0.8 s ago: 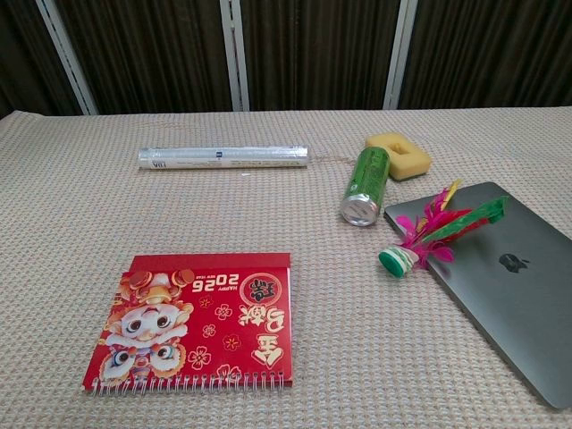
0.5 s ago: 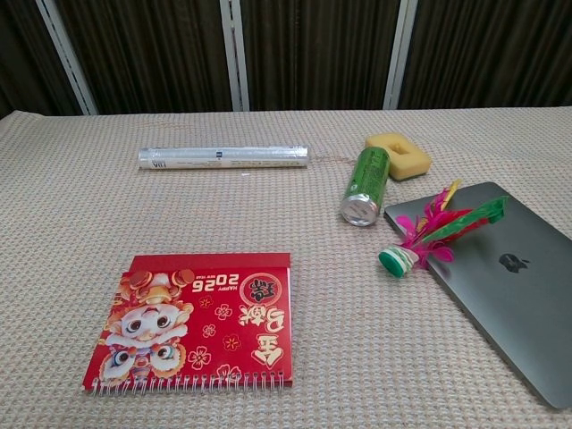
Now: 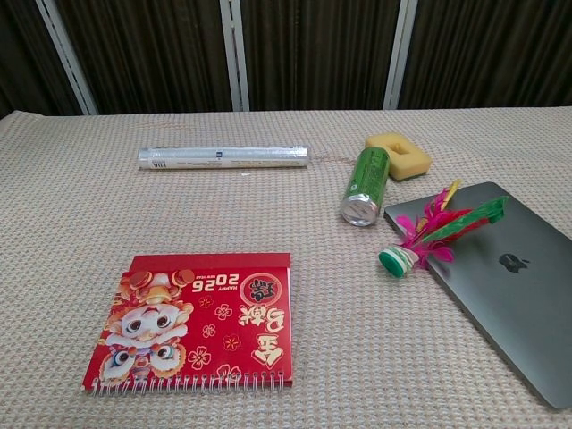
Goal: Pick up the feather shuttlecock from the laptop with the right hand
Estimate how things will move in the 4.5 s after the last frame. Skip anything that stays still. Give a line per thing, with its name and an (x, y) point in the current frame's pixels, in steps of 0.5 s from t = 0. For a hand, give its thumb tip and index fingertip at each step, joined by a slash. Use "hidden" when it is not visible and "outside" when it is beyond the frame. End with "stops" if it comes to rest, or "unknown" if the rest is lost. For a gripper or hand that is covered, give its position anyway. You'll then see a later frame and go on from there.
colorful feather shuttlecock: (436, 232) (436, 232) (436, 232) (438, 234) (438, 236) (438, 233) (447, 238) (435, 230) (412, 212) (409, 211)
right robot hand: outside (562, 248)/(527, 196) (521, 243)/(490, 198) (494, 233)/(485, 205) (481, 229)/(487, 213) (474, 221)/(488, 209) (465, 227)/(486, 218) (410, 272)/(426, 262) (373, 310)/(359, 271) (492, 260)/(397, 108)

